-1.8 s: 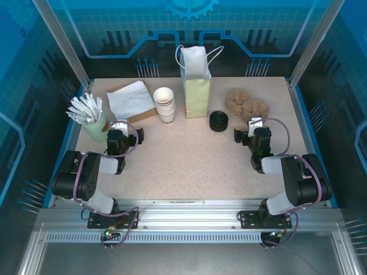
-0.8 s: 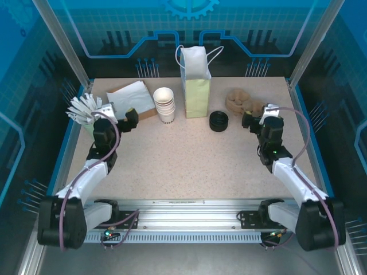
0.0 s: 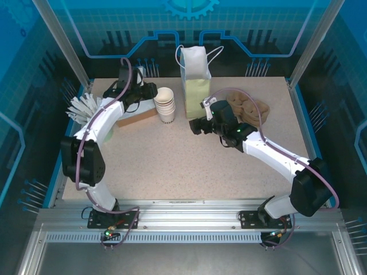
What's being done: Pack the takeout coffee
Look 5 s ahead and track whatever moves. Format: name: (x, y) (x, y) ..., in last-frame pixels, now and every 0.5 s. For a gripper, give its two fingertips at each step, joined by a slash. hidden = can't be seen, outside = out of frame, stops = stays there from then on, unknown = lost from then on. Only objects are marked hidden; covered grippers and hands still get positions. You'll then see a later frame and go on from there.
brown paper cup: (164, 100) (164, 100) (164, 100) (164, 97) (161, 87) (177, 122) (190, 153) (191, 157) stops
robot's left gripper: (146, 91)/(154, 90) (152, 93)/(155, 93) (154, 95)/(155, 94) (154, 94)/(155, 94) (147, 74)/(147, 74) (168, 121)/(168, 121) (183, 149)/(183, 149) (181, 150)/(185, 152) (178, 139)/(188, 142) stops
robot's right gripper: (194, 121)/(213, 113) (194, 124)/(213, 117) (194, 126)/(213, 118) (194, 125)/(213, 117) (196, 121)/(216, 113) (221, 114)/(241, 111) (221, 121)/(238, 120) (220, 123)/(237, 122) (222, 119)/(232, 119) stops

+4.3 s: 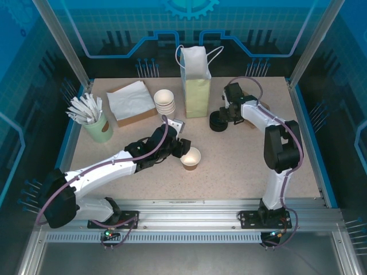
black plastic lid: (218, 119) (219, 119) (220, 119) (220, 119) (220, 119) (220, 120) (220, 120) (220, 120) (218, 111) (196, 98) (186, 91)
robot's left gripper: (178, 139)/(188, 142) (178, 140)/(188, 143) (178, 140)/(188, 144) (178, 141)/(188, 144) (178, 141)/(188, 144) (178, 141)/(188, 144) (178, 141)/(188, 144) (178, 141)/(188, 144) (172, 136)/(182, 138) (168, 111)/(177, 107) (175, 96)/(179, 88)
robot's right gripper: (224, 118)/(230, 117) (225, 119)/(229, 119) (226, 119)/(230, 119) (227, 118)/(230, 117) (227, 118)/(230, 117) (227, 118)/(229, 117) (227, 118)/(230, 118) (227, 119)/(229, 118) (228, 108)/(230, 108) (202, 97)/(203, 98) (190, 93)/(191, 93)

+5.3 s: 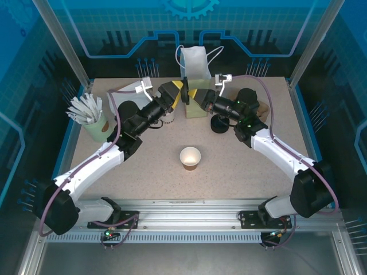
black plastic lid: (185, 91) (185, 91) (185, 98) (187, 134) (189, 152) (190, 155) stops
robot's left gripper: (179, 92)/(181, 83) (183, 91)/(183, 82) (182, 93)/(182, 86) (179, 130)/(190, 130) (183, 148)/(195, 155) (185, 149)/(196, 155) (186, 150)/(197, 156) stops
robot's right gripper: (190, 92)/(190, 93) (188, 92)/(188, 93) (189, 92)/(190, 95) (215, 112)/(227, 112) (221, 125)/(234, 124) (220, 127)/(235, 126) (220, 127)/(235, 126) (220, 128)/(235, 127) stops

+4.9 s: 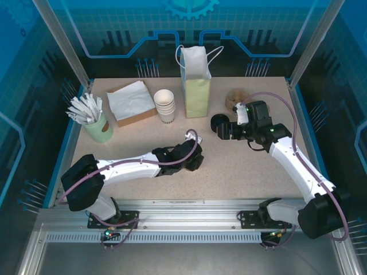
robot's left gripper: (186, 151)/(198, 158) (185, 151)/(199, 158) (184, 151)/(200, 159) (168, 150)/(185, 153) (175, 158)/(188, 159) (178, 158)/(187, 158) (179, 159)/(187, 159) (177, 158)/(188, 157) (175, 147)/(190, 147) (169, 135)/(185, 135) (165, 123)/(180, 123)
robot's right gripper: (219, 130)/(234, 129) (220, 130)/(234, 129) (219, 130)/(234, 129) (203, 147)/(215, 144) (196, 155)/(206, 153) (197, 156)/(204, 155) (196, 157)/(203, 155) (195, 152)/(205, 150) (201, 138)/(213, 134) (222, 112)/(238, 108) (228, 103)/(244, 101)

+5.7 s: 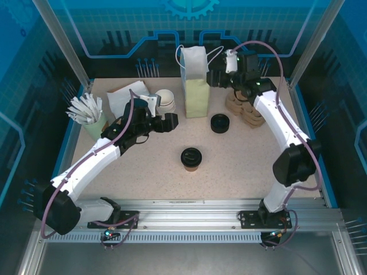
robot's left gripper: (159, 117)/(176, 117) (158, 117)/(175, 118) (160, 119)/(176, 120) (161, 119)/(177, 121) (161, 120)/(177, 121) (161, 120)/(177, 121) (161, 120)/(177, 121) (162, 120)/(177, 121) (162, 122)/(178, 123) stops
robot's right gripper: (208, 76)/(221, 75) (209, 77)/(221, 75) (244, 92)/(256, 89) (247, 101)/(256, 98) (244, 103)/(252, 99) (243, 106)/(250, 102) (242, 106)/(249, 102) (244, 104)/(248, 102) (246, 98)/(250, 96) (247, 96)/(252, 93) (245, 101)/(250, 98)

